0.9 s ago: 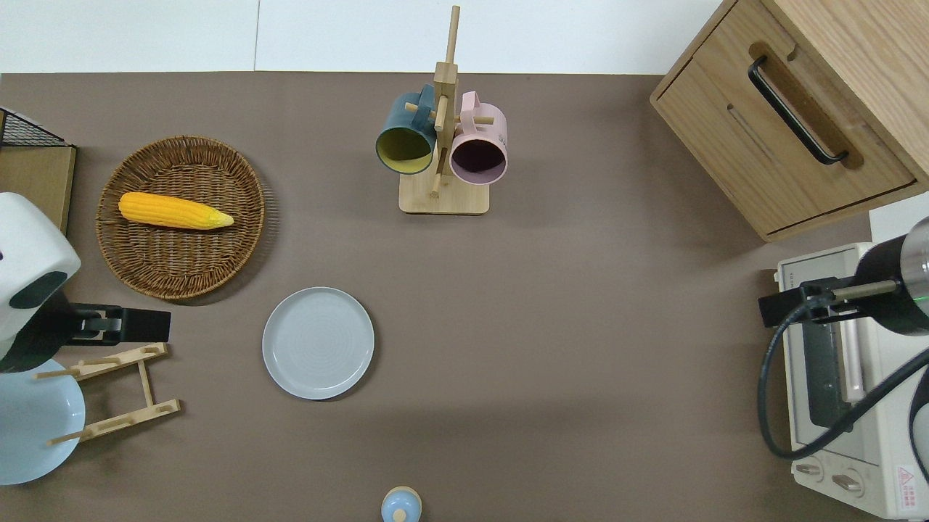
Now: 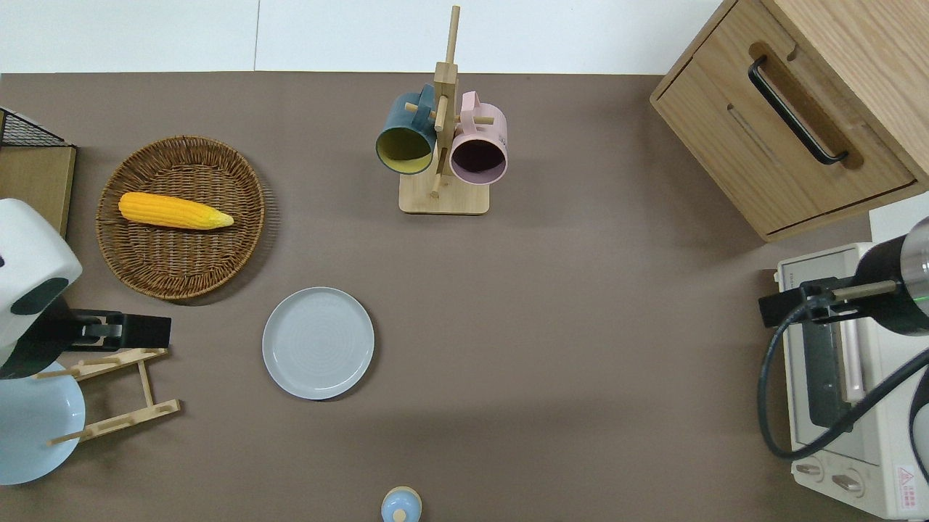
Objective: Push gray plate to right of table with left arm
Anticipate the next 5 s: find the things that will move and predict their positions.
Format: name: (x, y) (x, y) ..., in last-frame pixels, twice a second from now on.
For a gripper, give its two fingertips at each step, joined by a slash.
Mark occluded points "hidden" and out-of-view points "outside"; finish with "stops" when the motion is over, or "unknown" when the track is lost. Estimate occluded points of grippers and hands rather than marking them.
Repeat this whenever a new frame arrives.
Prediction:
gray plate: (318, 342) (318, 342) (318, 342) (318, 342) (318, 342) (318, 342) (318, 342) (318, 342) (331, 345) (347, 350) (398, 354)
robot's left gripper: (164, 334)/(75, 333) (161, 338)/(76, 341) (169, 338)/(87, 340) (194, 329)/(123, 333) (220, 337)/(157, 342) (248, 347)/(192, 351) (270, 352)/(221, 354) (271, 357)/(243, 358) (268, 357)/(263, 357) (285, 357)/(285, 357) (340, 363)/(339, 363)

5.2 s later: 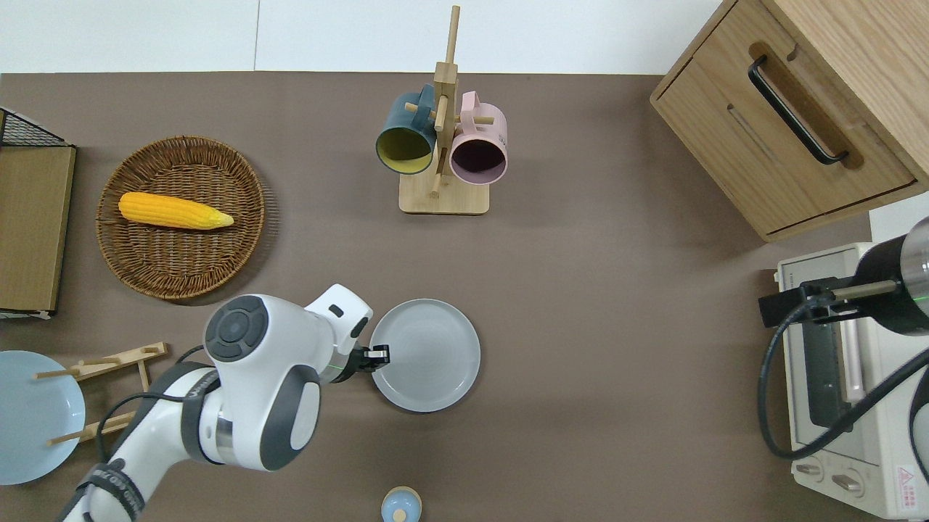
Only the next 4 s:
gray plate: (425, 355) (453, 357) (484, 355) (521, 359) (570, 364) stops
robot's left gripper: (371, 366)/(370, 366) (418, 368)/(418, 368) (469, 376)/(468, 376) (518, 382)/(517, 382) (536, 375)/(508, 383) (526, 367)/(475, 374) (445, 338)/(390, 337) (361, 315)/(302, 313) (268, 303)/(200, 301)

